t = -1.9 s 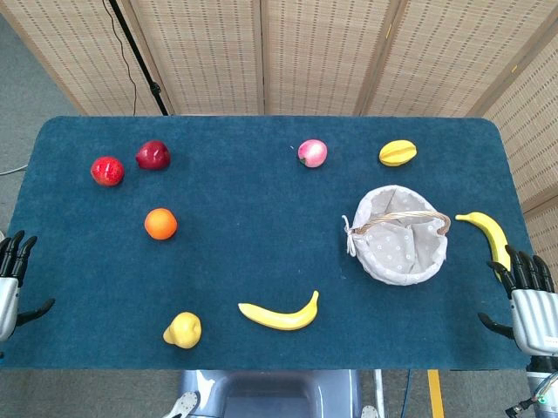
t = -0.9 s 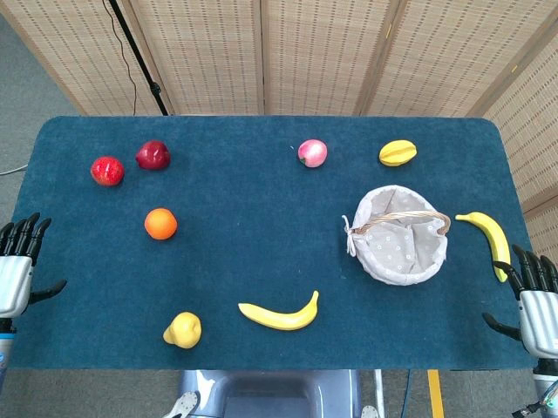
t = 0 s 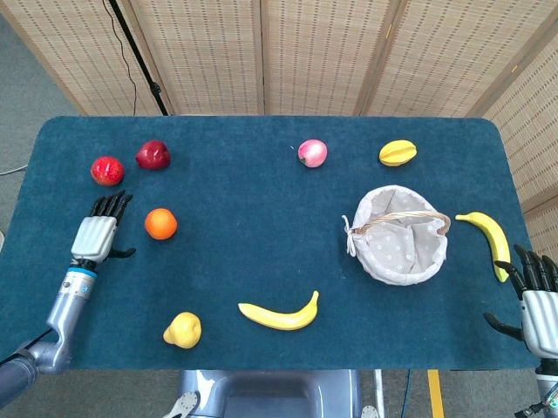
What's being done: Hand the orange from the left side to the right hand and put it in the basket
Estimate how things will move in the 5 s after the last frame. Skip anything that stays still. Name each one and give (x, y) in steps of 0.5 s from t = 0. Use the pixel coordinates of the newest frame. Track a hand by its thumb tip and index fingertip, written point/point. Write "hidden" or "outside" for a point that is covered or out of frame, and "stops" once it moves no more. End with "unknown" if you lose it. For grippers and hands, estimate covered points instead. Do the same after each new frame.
orange: (160, 224) (160, 224) (165, 228) (193, 233) (239, 240) (270, 254) (281, 259) (279, 261) stops
left robot hand: (135, 250)/(132, 196) (155, 248)/(159, 196) (163, 247)/(171, 211) (190, 252)/(200, 214) (234, 257)/(248, 220) (263, 270)/(280, 234) (273, 276)/(291, 242) (268, 280)/(294, 229) (197, 270)/(212, 214) (103, 284)/(99, 222) (85, 289)/(74, 229)
right robot hand: (485, 313)/(495, 261) (480, 315)/(491, 264) (477, 316)/(486, 264) (476, 318)/(484, 266) (481, 322)/(491, 270) (486, 323)/(497, 271) (488, 323)/(500, 271) (488, 323)/(500, 270) (482, 320)/(494, 267) (472, 318)/(479, 258) (429, 339)/(415, 273)

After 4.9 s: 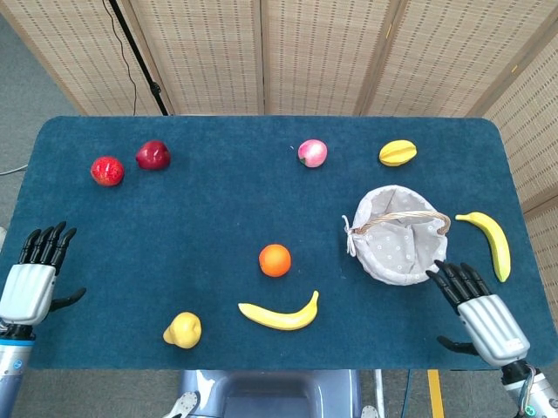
orange: (275, 260) (275, 260) (275, 260) (275, 260) (275, 260) (275, 260) (275, 260) (277, 261) (281, 256) (301, 264) (337, 253)
left robot hand: (85, 289)/(75, 229) (82, 287)/(69, 226) (80, 286)/(69, 226) (80, 285)/(68, 226) (75, 284)/(61, 223) (69, 285)/(55, 224) stops
right robot hand: (438, 338)/(426, 272) (396, 344)/(371, 279) (362, 329)/(332, 272) (337, 316)/(310, 258) (308, 310)/(279, 256) (296, 299)/(266, 245) (291, 286)/(268, 232) (290, 276)/(280, 240) (292, 270)/(287, 238) (312, 280)/(306, 243) (349, 272)/(344, 231)

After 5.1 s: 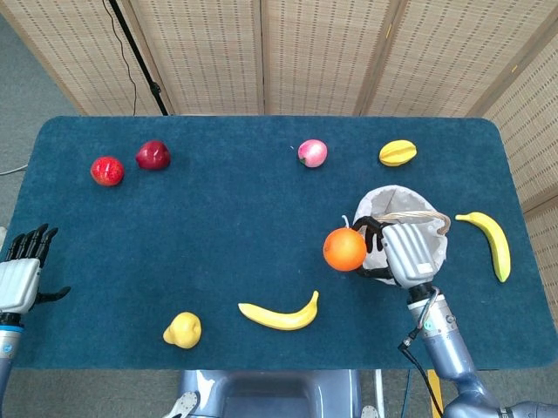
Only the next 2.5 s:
orange: (344, 249) (385, 242) (408, 241) (394, 254) (392, 238) (385, 237)
right robot hand: (357, 270)/(352, 228) (393, 262)/(395, 221) (415, 262)/(420, 222) (423, 266)/(428, 223) (446, 278)/(449, 223) (481, 308)/(484, 245)

